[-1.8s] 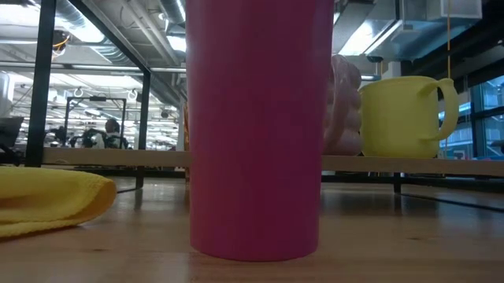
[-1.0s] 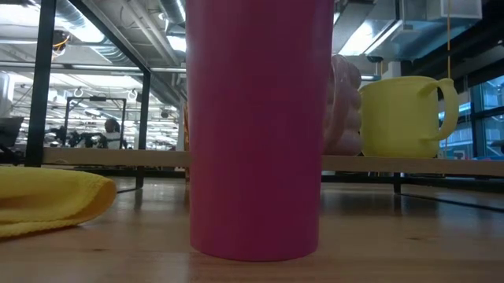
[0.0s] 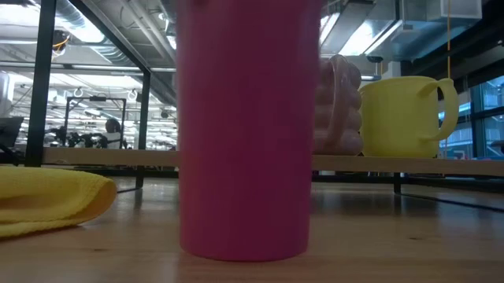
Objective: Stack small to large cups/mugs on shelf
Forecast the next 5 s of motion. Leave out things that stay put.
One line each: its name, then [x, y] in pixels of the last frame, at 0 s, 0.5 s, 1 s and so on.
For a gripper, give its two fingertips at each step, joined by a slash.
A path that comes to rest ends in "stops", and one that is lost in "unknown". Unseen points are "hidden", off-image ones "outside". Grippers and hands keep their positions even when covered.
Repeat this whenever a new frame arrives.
pink plastic cup: [247, 118] [243, 93] [246, 79] [245, 76] [236, 84] stops
robot's left gripper: [243, 19]/outside outside [254, 25]/[254, 25] [255, 25]/[255, 24] [241, 40]/[241, 39] [244, 33]/[244, 30] [243, 24]/[243, 20] [212, 16]/[212, 12] [202, 71]/[201, 70] [200, 86]/[198, 84] [207, 100]/[205, 100]

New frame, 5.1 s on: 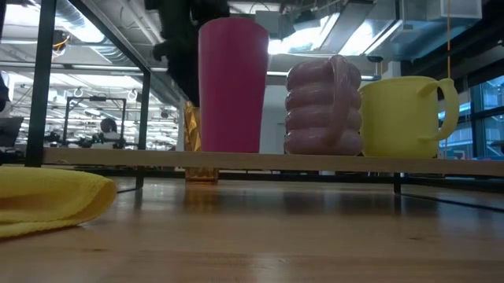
amber faceted tumbler: [202, 141] [198, 137] [175, 91] [152, 45] [127, 55] [146, 63] stops
robot's left gripper: [202, 107]/[199, 106] [196, 113]/[196, 113] [187, 41]/[187, 41] outside outside [141, 11]/[140, 10] [142, 11]/[140, 9] [138, 8]/[133, 2] outside outside outside

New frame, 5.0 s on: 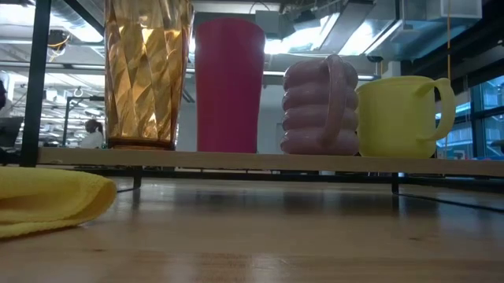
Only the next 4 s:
robot's left gripper: outside outside [160, 23]/[159, 18] [145, 60]/[143, 56] [143, 86]/[141, 83] stops
robot's right gripper: outside outside outside outside/[416, 13] [420, 17]/[404, 34] [411, 28]/[400, 43] stops

